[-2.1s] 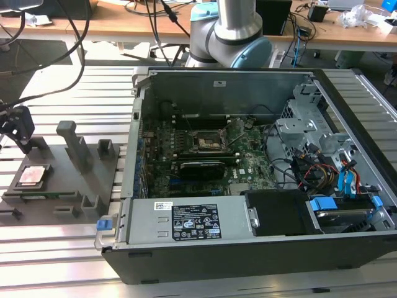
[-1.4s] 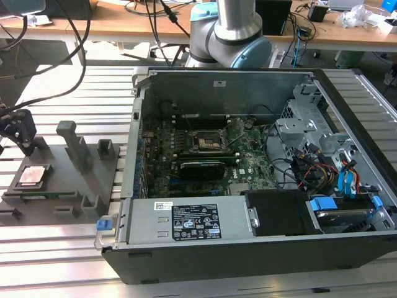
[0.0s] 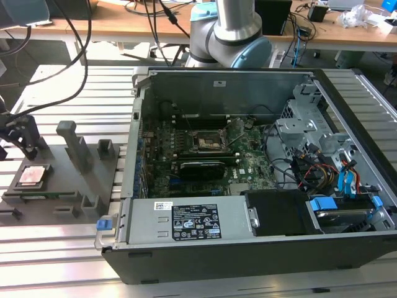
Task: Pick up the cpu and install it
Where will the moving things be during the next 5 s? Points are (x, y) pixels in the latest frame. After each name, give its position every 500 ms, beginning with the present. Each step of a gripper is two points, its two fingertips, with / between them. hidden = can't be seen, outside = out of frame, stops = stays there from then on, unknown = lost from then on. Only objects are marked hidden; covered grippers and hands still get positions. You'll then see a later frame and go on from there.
gripper: (33, 158)/(5, 158) (34, 159)/(7, 160) (36, 162)/(10, 163) (36, 163)/(10, 163) (38, 165)/(11, 165) (40, 168)/(14, 169) (43, 171)/(18, 172) (45, 173)/(19, 175) (46, 176)/(20, 178) stops

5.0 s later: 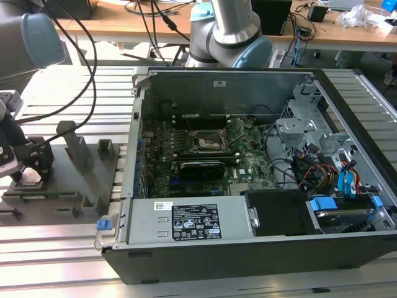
silver square CPU: (32, 175) (32, 175) (32, 175) (32, 175) (32, 175) (32, 175) (30, 173) (28, 170) (25, 168) (23, 166) (21, 163)
gripper: (47, 178)/(21, 180) (46, 178)/(22, 180) (45, 179)/(24, 180) (45, 179)/(24, 180) (45, 179)/(24, 180) (45, 179)/(24, 180) (43, 176)/(22, 178) (42, 174)/(20, 176) (40, 172)/(18, 174) (39, 170)/(17, 172) (37, 167)/(14, 169)

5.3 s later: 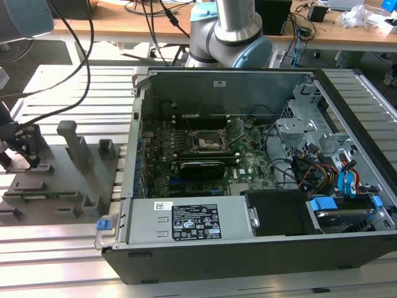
silver square CPU: (19, 162) (16, 159) (13, 155) (10, 151) (7, 147) (4, 144) (2, 141) (1, 137) (0, 134) (0, 132) hidden
gripper: (35, 166)/(12, 167) (33, 162)/(10, 164) (30, 158)/(6, 160) (27, 154)/(3, 156) (25, 151)/outside (23, 148)/outside (20, 144)/outside (17, 140)/outside (14, 136)/outside (11, 131)/outside (8, 128)/outside

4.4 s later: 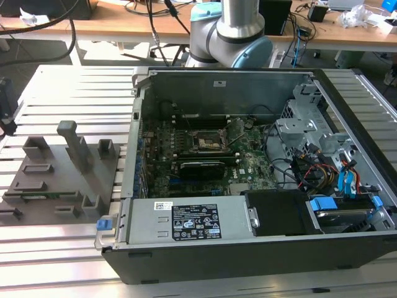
gripper: (11, 132)/outside (9, 128)/outside (6, 125)/outside (2, 119)/outside outside outside outside outside outside outside outside

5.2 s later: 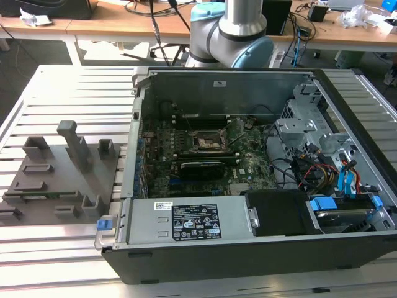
silver square CPU: hidden hidden hidden (3, 89) (12, 89) (22, 89) (29, 89) (38, 90) (48, 90) (57, 90) (66, 90)
gripper: outside (2, 95)/outside (13, 95)/outside (24, 95)/outside (34, 95)/(3, 96) (43, 95)/(12, 96) (51, 95)/(21, 96) (59, 95)/(29, 96) (67, 95)/(37, 96) (78, 95)/(48, 96) (85, 95)/(55, 96)

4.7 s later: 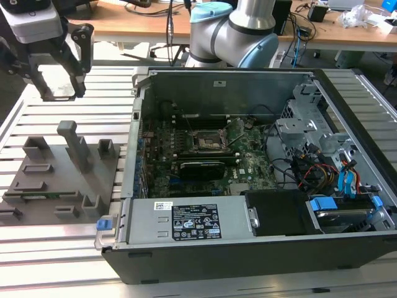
silver square CPU: (61, 90) (70, 90) (78, 90) (86, 90) (94, 90) (101, 90) (108, 90) (115, 90) (122, 90) (131, 90) (139, 90)
gripper: (81, 95)/(51, 96) (89, 95)/(59, 96) (98, 95)/(69, 96) (105, 95)/(76, 96) (113, 95)/(83, 96) (118, 95)/(89, 96) (127, 95)/(98, 96) (132, 95)/(103, 96) (139, 95)/(110, 96) (147, 95)/(119, 97) (156, 95)/(128, 96)

